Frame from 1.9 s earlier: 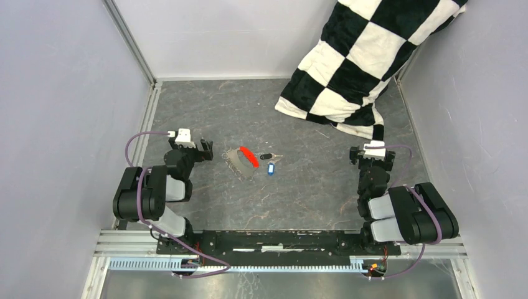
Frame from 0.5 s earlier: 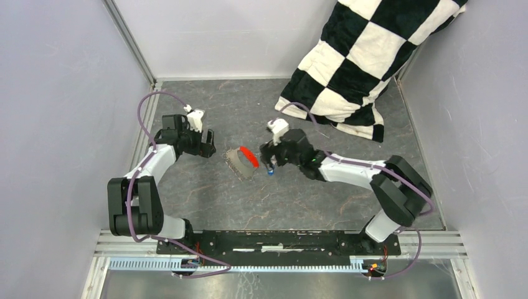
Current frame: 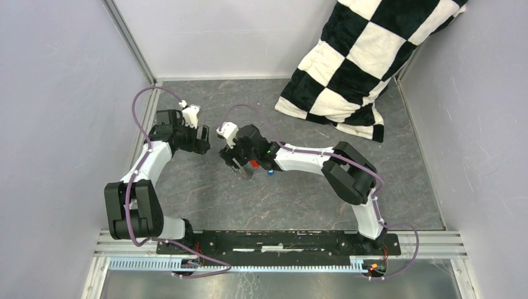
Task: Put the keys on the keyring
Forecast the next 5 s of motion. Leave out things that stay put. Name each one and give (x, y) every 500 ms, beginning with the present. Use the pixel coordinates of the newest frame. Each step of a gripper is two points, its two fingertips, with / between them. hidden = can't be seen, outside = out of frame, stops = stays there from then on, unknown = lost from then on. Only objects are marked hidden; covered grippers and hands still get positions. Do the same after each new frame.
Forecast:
metal keyring holder with red handle: (242, 162) (242, 162) (242, 162) (243, 166) (231, 162) (229, 174) (224, 177) (221, 182) (235, 182) stops
robot's left gripper: (191, 142)/(209, 146) (181, 143)/(196, 144) (182, 144)/(196, 145) (184, 145)/(201, 147) (199, 148)/(209, 157) (208, 155)/(213, 166) (217, 160)/(218, 167) (221, 158)/(223, 174) (224, 160)/(225, 184) (225, 167)/(226, 180) (229, 168)/(229, 176)
robot's right gripper: (228, 162)/(237, 148) (225, 149)/(230, 141) (226, 151)/(229, 148) (226, 152)/(226, 152) (229, 150)/(229, 150) (225, 162)/(225, 162) (221, 167)/(221, 167) (225, 176)/(225, 176) (231, 169)/(231, 169) stops

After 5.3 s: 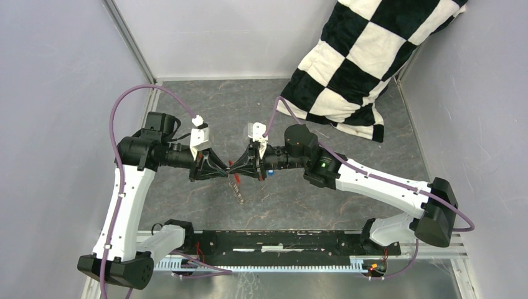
metal keyring holder with red handle: (235, 181) (232, 179) (233, 185) (236, 187) (238, 186) (238, 185) (242, 185) (247, 185) (252, 185) (247, 194) (241, 193)
robot's left gripper: (229, 170)/(229, 174) (228, 171)/(228, 171) (227, 176)/(227, 176) (233, 178)/(233, 178) (234, 177)/(234, 177) (234, 177)/(234, 177) (234, 177)/(234, 177) (233, 168)/(233, 181) (229, 172)/(228, 179) (230, 178)/(229, 183) (230, 183)/(230, 183)
robot's right gripper: (229, 170)/(229, 170) (228, 170)/(228, 170) (235, 178)/(235, 164) (251, 187)/(251, 170) (243, 183)/(243, 170) (237, 182)/(237, 170) (233, 174)/(233, 172) (232, 171)/(232, 171) (237, 174)/(237, 174) (231, 180)/(231, 180) (229, 182)/(229, 182)

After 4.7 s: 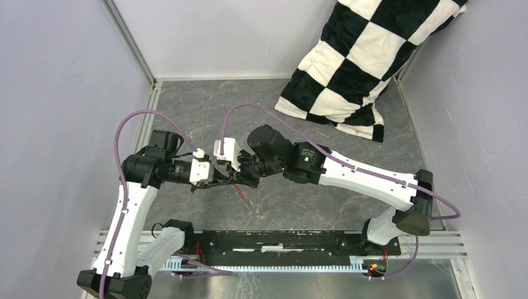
metal keyring holder with red handle: (245, 198) (238, 190) (236, 182) (239, 188) (241, 190) (240, 185) (242, 185) (246, 189) (240, 186) (244, 190) (244, 191)
robot's left gripper: (230, 181)/(230, 182) (230, 185)/(230, 185) (234, 181)/(234, 181) (233, 184)/(233, 184) (234, 187)/(234, 187) (240, 177)/(240, 177) (240, 179)/(240, 179) (239, 180)/(239, 180) (239, 180)/(239, 180) (238, 182)/(238, 183) (237, 184)/(237, 186)
robot's right gripper: (229, 181)/(229, 181) (230, 182)/(230, 180) (260, 188)/(262, 172) (252, 189)/(253, 175) (244, 191)/(245, 181) (249, 178)/(251, 169) (247, 175)/(248, 165) (237, 178)/(236, 171) (237, 177)/(237, 177) stops

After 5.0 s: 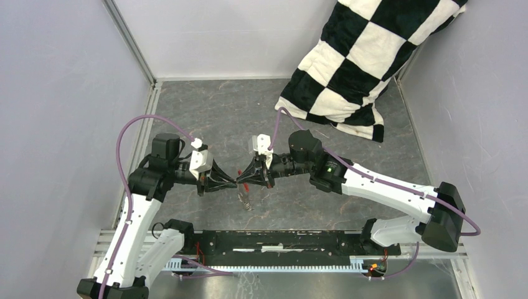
metal keyring holder with red handle: (244, 191) (242, 191) (241, 194) (240, 197) stops
key with blue tag: hidden hidden hidden (271, 168) hidden hidden (284, 185) stops
robot's right gripper: (237, 179)/(237, 179) (239, 180)/(239, 171) (265, 153)/(274, 142) (264, 158)/(277, 153) (264, 163)/(274, 159) (268, 161)/(271, 160) (278, 172)/(278, 172) (283, 184)/(284, 182) (286, 191)/(293, 186) (285, 187)/(292, 181) (286, 181)/(290, 178)

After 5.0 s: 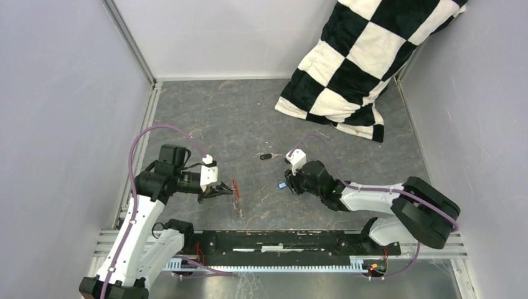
robot's right gripper: (285, 181)/(291, 176) (280, 192)/(286, 184) (279, 189)/(283, 184) (279, 182)/(279, 182) (278, 182)/(283, 175) (281, 188)/(286, 182) (282, 187)/(285, 183) (288, 187)/(293, 182) (287, 186)/(293, 180) (280, 173)/(295, 158) (281, 183)/(292, 170)

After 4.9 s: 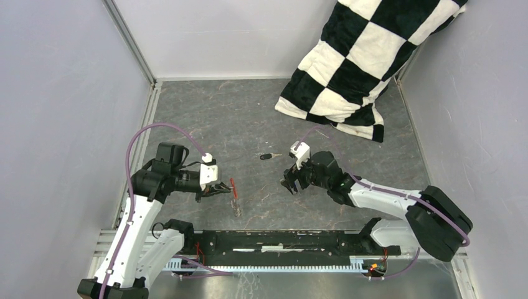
key with blue tag: hidden (290, 185) hidden hidden hidden (284, 185) (266, 184) (258, 182) stops
robot's right gripper: (282, 182)/(294, 168) (277, 185)/(283, 174) (280, 183)/(286, 172) (283, 181)/(285, 177) (281, 180)/(281, 180) (281, 180)/(281, 180) (267, 179)/(267, 179) (253, 175)/(253, 175) (258, 178)/(258, 178) (255, 178)/(255, 178) (253, 180)/(253, 180)

